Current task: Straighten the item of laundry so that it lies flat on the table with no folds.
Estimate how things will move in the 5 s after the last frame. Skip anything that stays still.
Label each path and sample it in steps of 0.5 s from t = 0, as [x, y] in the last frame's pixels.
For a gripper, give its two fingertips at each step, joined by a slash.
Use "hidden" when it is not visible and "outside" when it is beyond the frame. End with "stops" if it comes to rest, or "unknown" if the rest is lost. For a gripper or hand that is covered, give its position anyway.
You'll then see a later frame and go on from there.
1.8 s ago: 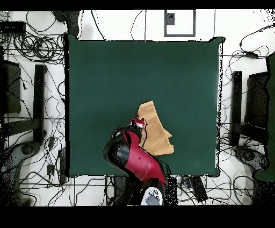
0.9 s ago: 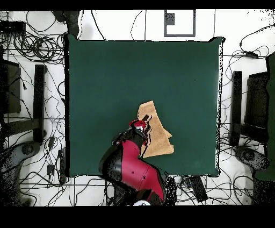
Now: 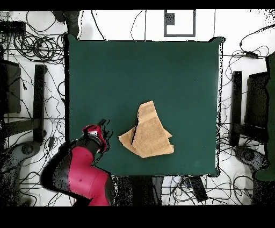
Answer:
robot gripper: [105, 120]/[110, 132] [117, 115]/[123, 127] [126, 111]/[131, 124] [120, 114]/[125, 127] [107, 121]/[113, 134] [109, 123]/[114, 136] [112, 124]/[116, 137] [111, 124]/[116, 136] [110, 123]/[114, 136] [109, 122]/[114, 134] [107, 126]/[112, 139]

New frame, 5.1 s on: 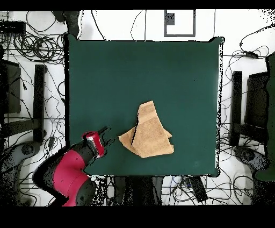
robot gripper: [107, 127]/[112, 139] [109, 135]/[113, 147] [115, 134]/[119, 147] [120, 129]/[123, 141] [121, 125]/[124, 137] [115, 127]/[117, 139] [112, 128]/[115, 141] [115, 129]/[118, 141] [116, 129]/[121, 141] stops

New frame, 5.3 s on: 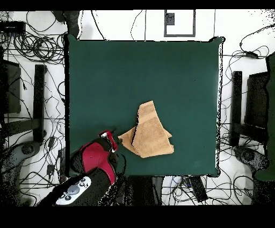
robot gripper: [116, 129]/[122, 140] [119, 129]/[124, 140] [118, 129]/[124, 140] [119, 132]/[122, 139] [120, 135]/[121, 138] [119, 135]/[121, 138] [120, 135]/[121, 138] [120, 136]/[121, 138] [116, 134]/[120, 140] stops

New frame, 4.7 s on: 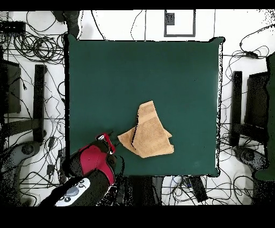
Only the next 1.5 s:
robot gripper: [113, 132]/[119, 142] [116, 133]/[122, 143] [121, 137]/[126, 148] [123, 138]/[128, 148]

